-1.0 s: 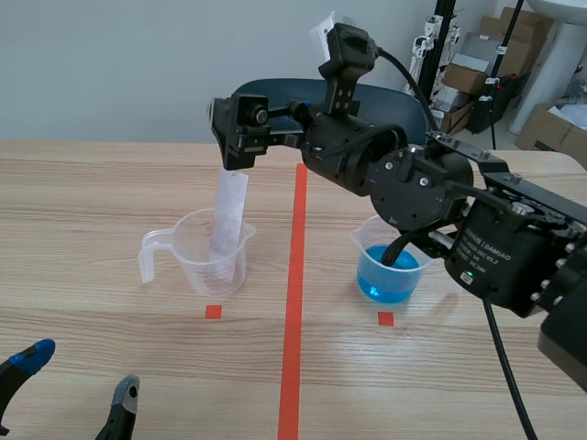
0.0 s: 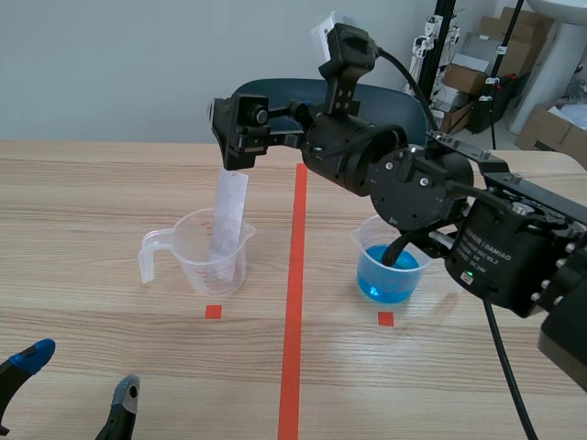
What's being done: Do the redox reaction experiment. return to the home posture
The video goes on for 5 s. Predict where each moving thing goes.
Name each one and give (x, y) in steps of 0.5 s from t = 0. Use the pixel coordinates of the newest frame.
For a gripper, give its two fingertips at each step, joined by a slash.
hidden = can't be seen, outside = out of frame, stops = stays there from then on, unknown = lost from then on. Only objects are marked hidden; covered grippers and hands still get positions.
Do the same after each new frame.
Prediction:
robot's left gripper: (51, 352)/(122, 381) (48, 351)/(120, 380) outside/(61, 346) (13, 181)/(75, 234) (51, 154)/(107, 213) (78, 196)/(135, 250) (46, 189)/(110, 237) outside/(66, 264) outside/(50, 250) outside/(43, 252) outside/(42, 250)
robot's right gripper: (223, 108)/(291, 113) (223, 109)/(291, 114) (248, 114)/(313, 114) (310, 25)/(381, 9) (424, 42)/outside (470, 123)/(546, 64) (506, 99)/outside (493, 93)/outside (525, 64)/outside (507, 123)/outside (495, 161)/outside

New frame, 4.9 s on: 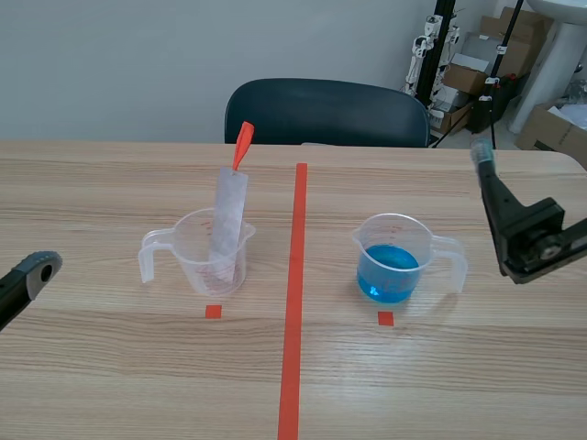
robot's right gripper: (496, 149)/outside (474, 188)/outside (456, 161)/outside (455, 157)/outside (456, 170)/outside (456, 170)/outside (456, 170)/outside (456, 170)/outside (453, 176)/outside stops

